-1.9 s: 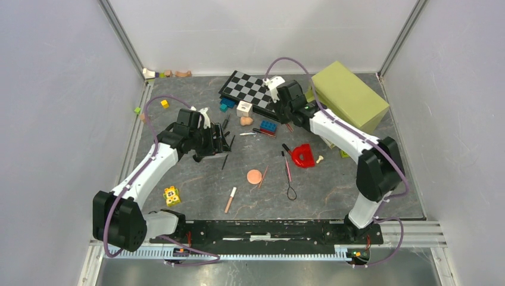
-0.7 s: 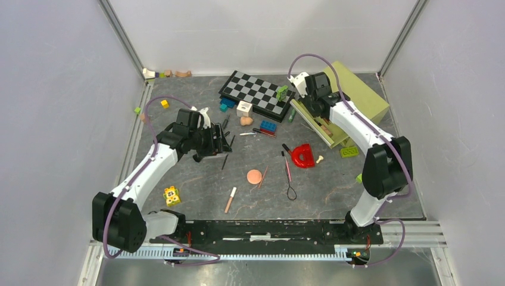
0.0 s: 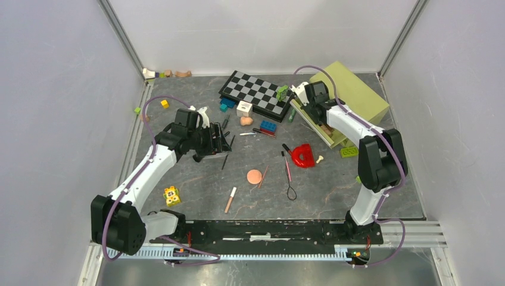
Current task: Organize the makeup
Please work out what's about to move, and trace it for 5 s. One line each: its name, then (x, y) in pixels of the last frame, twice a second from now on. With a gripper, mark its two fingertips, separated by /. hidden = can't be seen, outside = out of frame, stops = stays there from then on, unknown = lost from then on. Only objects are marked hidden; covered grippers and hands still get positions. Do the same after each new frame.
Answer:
robot's right gripper: (320, 117)/(321, 116) (320, 117)/(325, 113) (312, 111)/(320, 106) (280, 100)/(288, 95) (277, 116)/(283, 113) (283, 117)/(290, 116) (287, 116)/(295, 115) (285, 113)/(294, 112) (285, 113)/(294, 113) (289, 116)/(297, 115) (292, 114)/(295, 114)

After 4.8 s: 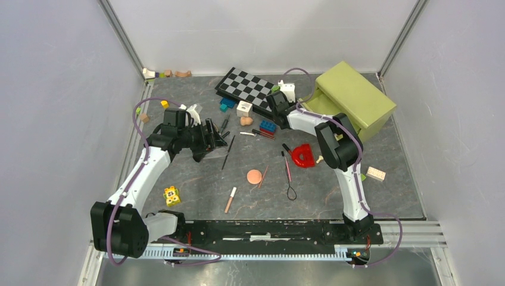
robot's right gripper: (291, 115)/(296, 115) (291, 117)/(294, 117) (293, 131)/(296, 130) (285, 137)/(292, 135) (284, 137)/(292, 135) (286, 138)/(289, 137) (289, 114)/(292, 113) (314, 105)/(317, 102) (319, 112)/(322, 109) (323, 112)/(326, 110) (322, 111)/(326, 108)

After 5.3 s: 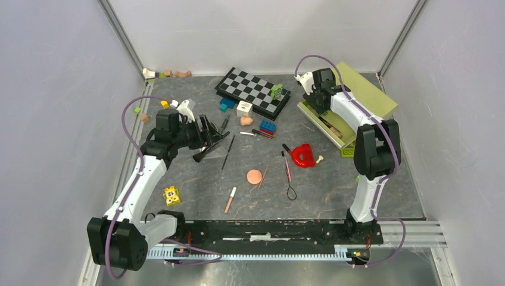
robot's left gripper: (209, 140)/(222, 137) (209, 140)/(222, 137) (207, 139)/(221, 136) (203, 141)/(218, 137) (199, 144)/(215, 140) (200, 144)/(215, 140) (200, 144)/(215, 140) (195, 142)/(210, 137) stops
robot's right gripper: (319, 111)/(323, 107) (318, 111)/(324, 106) (314, 92)/(323, 87) (282, 107)/(291, 102) (272, 140)/(279, 134) (264, 129)/(274, 123) (247, 112)/(260, 111) (235, 106)/(254, 109) (235, 107)/(253, 112) (239, 108)/(253, 111) (239, 107)/(252, 107)

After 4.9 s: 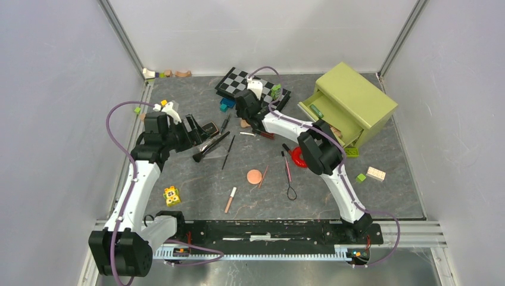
small white cube box: hidden (246, 100) (290, 99) hidden hidden hidden hidden hidden hidden hidden hidden
robot's right gripper: (240, 109)/(253, 110) (243, 93)/(256, 92) (298, 97)/(311, 98) (307, 96)/(320, 93) (311, 103)/(323, 97) (316, 105)/(327, 97) (314, 106)/(326, 96) (312, 105)/(326, 94) (316, 100)/(330, 90) (316, 98)/(321, 94) (312, 101)/(312, 101)

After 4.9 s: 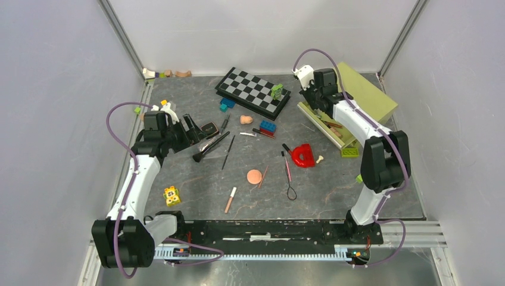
black square compact: (209, 130) (209, 130) (209, 130) (209, 130) (209, 130) (209, 130) (209, 130) (209, 130) (210, 130) (211, 132) (232, 118)
robot's left gripper: (191, 142)/(206, 136) (191, 142)/(206, 136) (191, 142)/(206, 136) (191, 142)/(206, 136) (192, 142)/(206, 135) (189, 139)/(206, 132) (194, 128)/(212, 121) (200, 131)/(217, 124) (202, 133)/(215, 127) (202, 135)/(216, 130) (222, 119)/(237, 112)
robot's right gripper: (312, 99)/(312, 99) (313, 100)/(313, 100) (311, 100)/(311, 100) (317, 105)/(317, 105) (310, 93)/(310, 93) (297, 110)/(302, 108) (297, 117)/(308, 113) (297, 119)/(308, 115) (298, 120)/(309, 116) (298, 119)/(311, 115) (286, 121)/(299, 118)

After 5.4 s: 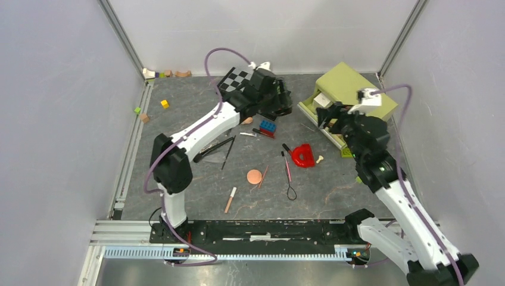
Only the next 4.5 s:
black square compact: (283, 108) (300, 111) (317, 114) (331, 117) (332, 117) (332, 118) (332, 118) hidden hidden hidden
robot's left gripper: (275, 106)/(291, 103) (308, 98)/(323, 102) (319, 99)/(333, 105) (325, 110)/(339, 116) (324, 109)/(340, 115) (324, 109)/(341, 116) (297, 93)/(318, 99) (212, 126)/(232, 123) (221, 120)/(234, 118) (219, 128)/(230, 127)
robot's right gripper: (318, 107)/(336, 108) (358, 104)/(381, 109) (362, 109)/(387, 114) (362, 110)/(388, 115) (362, 110)/(388, 115) (361, 111)/(387, 116) (340, 108)/(366, 107) (299, 126)/(319, 119) (294, 134)/(313, 126) (295, 134)/(314, 125)

